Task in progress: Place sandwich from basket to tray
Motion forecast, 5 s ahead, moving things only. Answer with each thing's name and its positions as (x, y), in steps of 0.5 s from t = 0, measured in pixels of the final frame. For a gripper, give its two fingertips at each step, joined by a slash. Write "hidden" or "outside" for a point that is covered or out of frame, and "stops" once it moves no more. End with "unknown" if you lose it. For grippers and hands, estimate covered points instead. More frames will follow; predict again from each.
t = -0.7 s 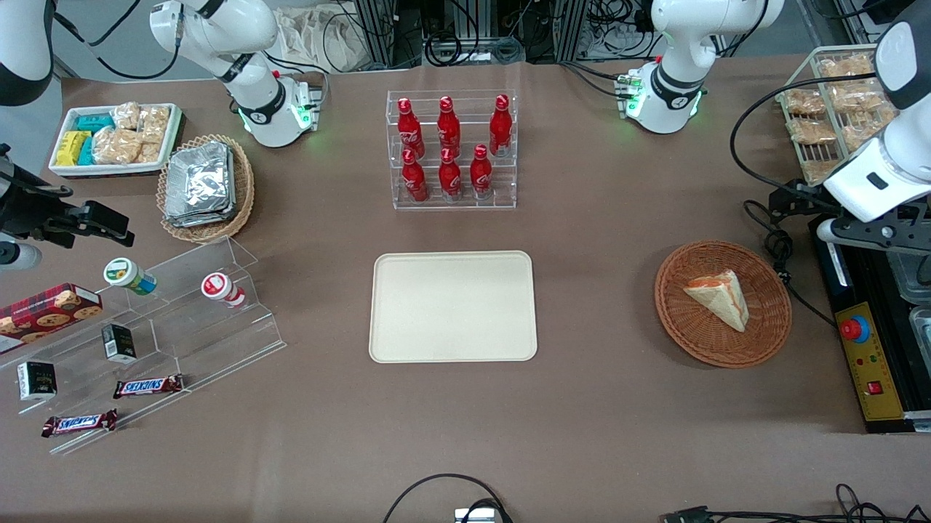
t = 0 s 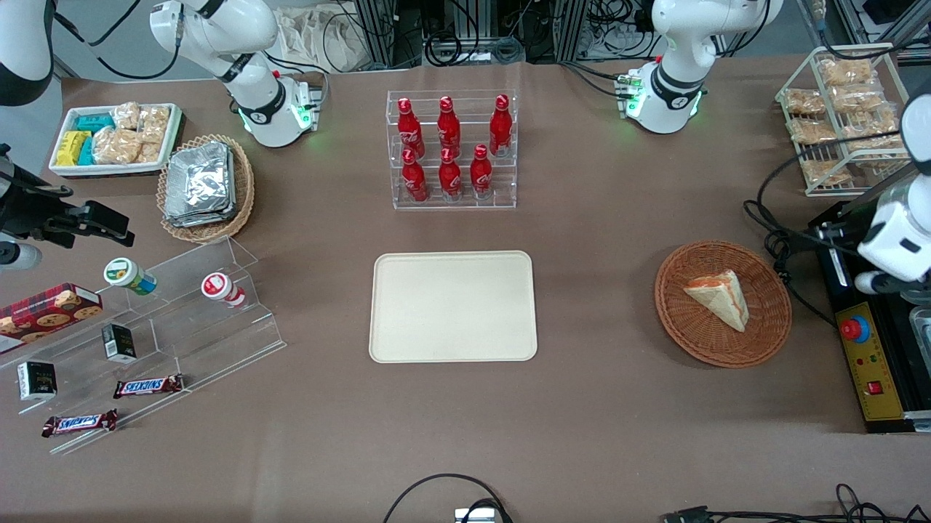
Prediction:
triangular sandwich: (720, 298) (720, 298) (720, 298) (720, 298) (720, 298) (725, 298) (688, 298) (591, 298) (530, 311) (509, 320) (509, 320)
right gripper: (818, 230)/(820, 247) (769, 260)/(776, 273) (735, 279)/(743, 290) (725, 286)/(725, 299) (724, 289)/(717, 304) (730, 290)/(722, 304) (693, 294)/(683, 305) (600, 305)/(582, 308) (540, 323)/(519, 324) (519, 333)/(497, 333) (553, 332)/(526, 333)

